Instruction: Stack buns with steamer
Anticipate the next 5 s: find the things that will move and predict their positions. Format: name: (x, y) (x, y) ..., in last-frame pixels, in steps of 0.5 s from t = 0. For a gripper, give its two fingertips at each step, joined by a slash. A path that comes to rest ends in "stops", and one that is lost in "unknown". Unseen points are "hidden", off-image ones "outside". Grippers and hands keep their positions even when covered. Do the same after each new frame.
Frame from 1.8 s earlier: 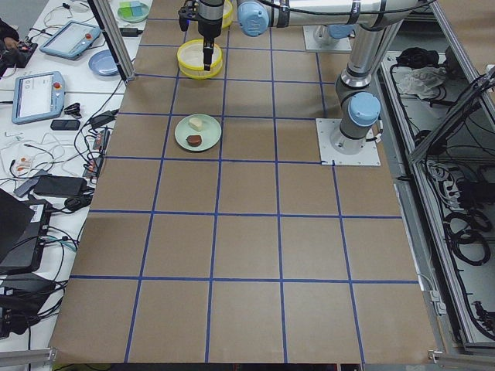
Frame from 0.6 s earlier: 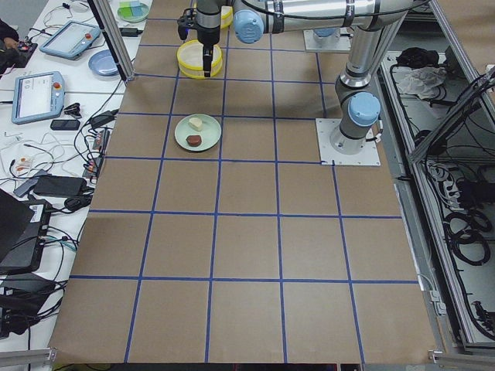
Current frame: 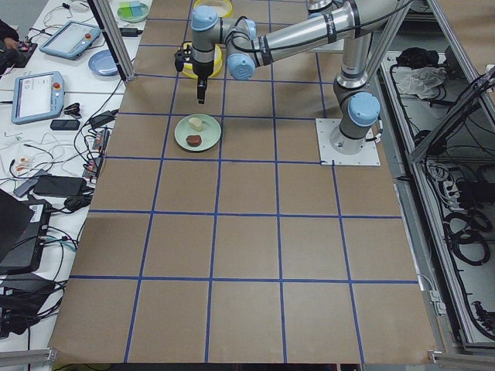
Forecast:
white bun: (196, 124) (196, 124) (196, 124) (194, 119) (187, 96) (181, 73) (185, 63) (194, 58) (195, 57) (195, 57) hidden
yellow steamer basket: (213, 13) (213, 13) (213, 13) (213, 13) (213, 12) (213, 10) (212, 9) (211, 7) (208, 8) (204, 9) (202, 16)
robot's left gripper: (202, 103)/(204, 88) (193, 118)/(200, 103) (190, 128)/(201, 115) (193, 132)/(200, 122) (185, 118)/(187, 116) (178, 80)/(179, 78) (190, 57)/(190, 56) (199, 57)/(200, 54) (199, 61)/(201, 46) (193, 56)/(197, 39) (182, 77)/(186, 62)
robot's right gripper: outside outside (215, 2)/outside (215, 2)/outside (216, 2)/(216, 1) outside outside outside outside outside (207, 5)/(207, 5)

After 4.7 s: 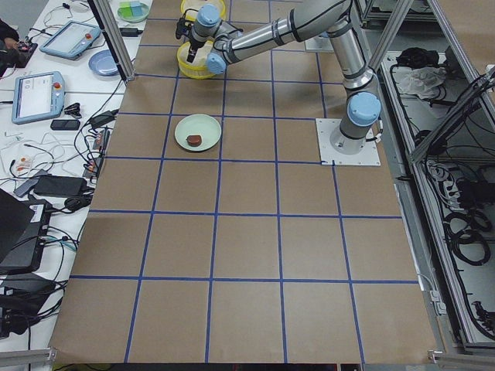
brown bun: (194, 140) (194, 140) (194, 140) (194, 140) (194, 140) (193, 140) (192, 139) (189, 127) (185, 113) (182, 99) (184, 82)
yellow steamer basket: (203, 10) (201, 22) (199, 33) (198, 43) (199, 45) (198, 46) stops
robot's left gripper: (189, 62)/(193, 45) (178, 94)/(182, 78) (179, 128)/(184, 112) (185, 142)/(192, 127) (189, 146)/(195, 130) (190, 147)/(196, 133) (191, 143)/(192, 139) (182, 134)/(183, 131) (178, 117)/(179, 116) (179, 102)/(179, 100) (179, 90)/(179, 88)
robot's right gripper: outside (206, 12)/(206, 11) (207, 25)/(207, 24) (206, 28)/(207, 27) (207, 30)/(207, 29) (207, 31)/(208, 30) (206, 31)/(207, 31) stops

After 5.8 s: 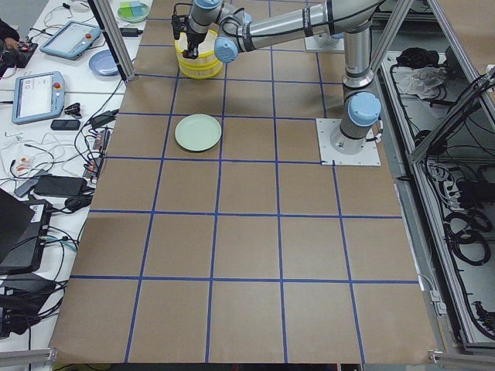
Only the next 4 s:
brown bun: (189, 53) (193, 42) (193, 43) (193, 45) stops
robot's left gripper: (189, 57)/(188, 55) (192, 44)/(192, 42) (197, 43)/(197, 41) (199, 48)/(198, 32) (194, 59)/(194, 41) (201, 70)/(202, 55) (215, 61)/(216, 46) (221, 62)/(223, 47) (222, 66)/(223, 51)
robot's right gripper: (213, 12)/(217, 2) outside outside stops

